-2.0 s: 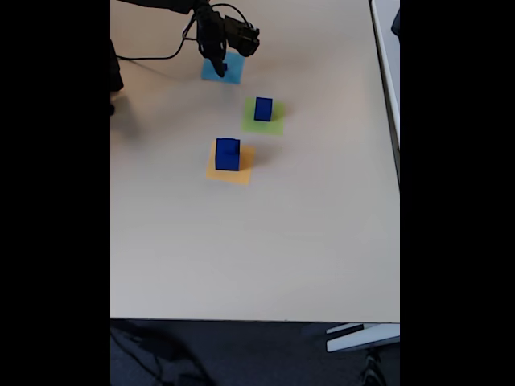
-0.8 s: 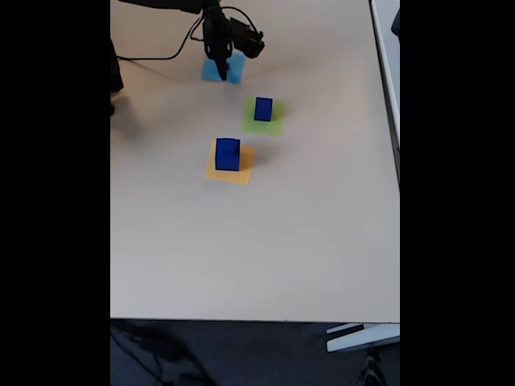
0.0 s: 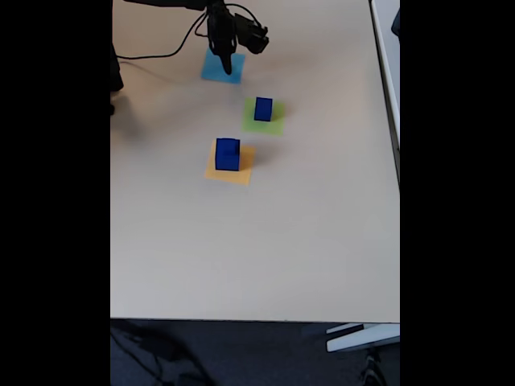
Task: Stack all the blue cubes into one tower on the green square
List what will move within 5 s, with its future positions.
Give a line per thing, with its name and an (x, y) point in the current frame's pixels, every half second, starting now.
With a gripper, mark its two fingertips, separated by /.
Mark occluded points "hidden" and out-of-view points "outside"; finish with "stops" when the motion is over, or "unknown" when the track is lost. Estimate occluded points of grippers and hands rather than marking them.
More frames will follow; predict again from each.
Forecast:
gripper: (231, 60)/(231, 72) (232, 61)/(231, 75) (231, 63)/(227, 78) (227, 65)/(224, 75) (229, 64)/(225, 77) (233, 64)/(230, 74) (233, 65)/(232, 69) (233, 65)/(233, 67) (248, 67)/(248, 69) (256, 79)/(257, 81) (243, 96)/(244, 98)

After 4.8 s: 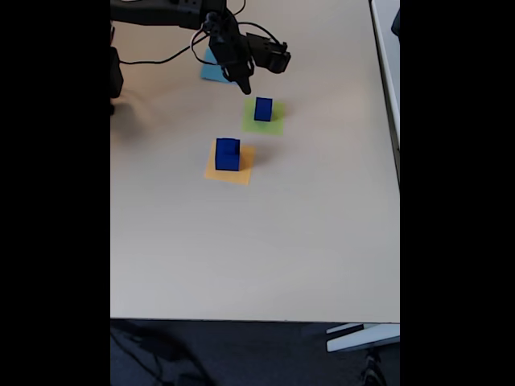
gripper: (249, 89)/(250, 91) (235, 107)/(235, 109) (233, 118)/(233, 120) (235, 131)/(235, 134) (234, 134)/(234, 137) (232, 136)/(232, 138) (232, 137)/(232, 142) (238, 131)/(239, 140) (252, 118)/(253, 127) (279, 85)/(282, 100) (282, 85)/(284, 108)

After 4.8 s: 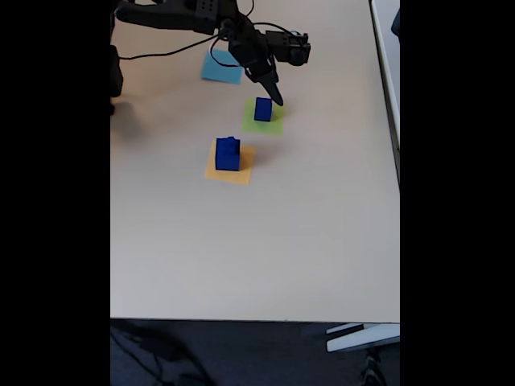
medium blue cube: (263, 109) (263, 109) (263, 109) (263, 108) (264, 103) (261, 101) (264, 87) (253, 67) (238, 57) (227, 61) (229, 60)
gripper: (280, 82)/(284, 103) (280, 80)/(281, 104) (279, 86)/(279, 113) (269, 96)/(268, 118) (268, 97)/(268, 108) (265, 97)/(265, 107) (274, 82)/(274, 92) (260, 58)/(258, 68) (243, 51)/(242, 61) (232, 57)/(230, 66) (234, 56)/(232, 67)

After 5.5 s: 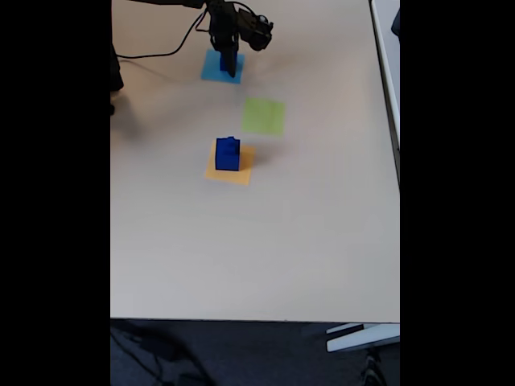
gripper: (240, 52)/(236, 76) (264, 39)/(267, 68) (284, 62)/(291, 89) (277, 93)/(283, 117) (278, 102)/(284, 124) (264, 99)/(269, 118) (248, 113)/(248, 134) (244, 114)/(244, 133) (239, 126)/(238, 145) stops

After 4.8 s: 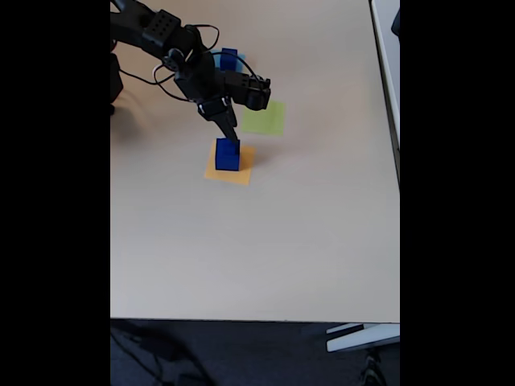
gripper: (238, 128)/(238, 140) (235, 133)/(234, 146) (235, 134)/(234, 143) (235, 133)/(234, 140) (233, 135)/(233, 137) (245, 122)/(245, 124) (251, 112)/(251, 114) (259, 110)/(259, 111) (267, 112)/(268, 114) stops

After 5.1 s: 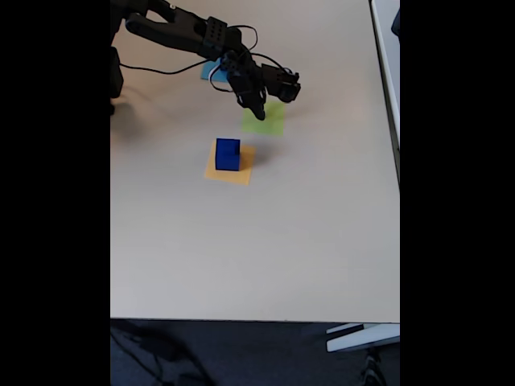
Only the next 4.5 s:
small blue cube: (229, 147) (229, 147) (229, 147) (229, 147) (229, 147) (229, 147) (229, 147) (229, 146) (230, 141) (231, 133)
gripper: (265, 110)/(265, 117) (292, 92)/(294, 102) (288, 96)/(291, 114) (257, 115)/(256, 139) (249, 125)/(248, 149) (241, 132)/(239, 154) (233, 137)/(231, 158) (233, 137)/(231, 153) (233, 135)/(233, 142) (233, 132)/(233, 138)

